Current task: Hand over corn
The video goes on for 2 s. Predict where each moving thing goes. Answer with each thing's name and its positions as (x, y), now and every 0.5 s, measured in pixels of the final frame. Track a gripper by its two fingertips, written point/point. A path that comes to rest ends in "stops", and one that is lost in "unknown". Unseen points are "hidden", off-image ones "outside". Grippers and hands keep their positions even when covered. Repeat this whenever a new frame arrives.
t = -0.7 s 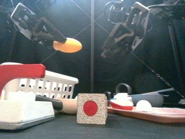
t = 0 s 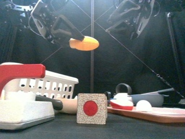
right gripper: (108, 21)/(106, 31) (100, 27)/(101, 41) (93, 33)/(96, 48) (89, 37)/(91, 49) (84, 41)/(86, 51)

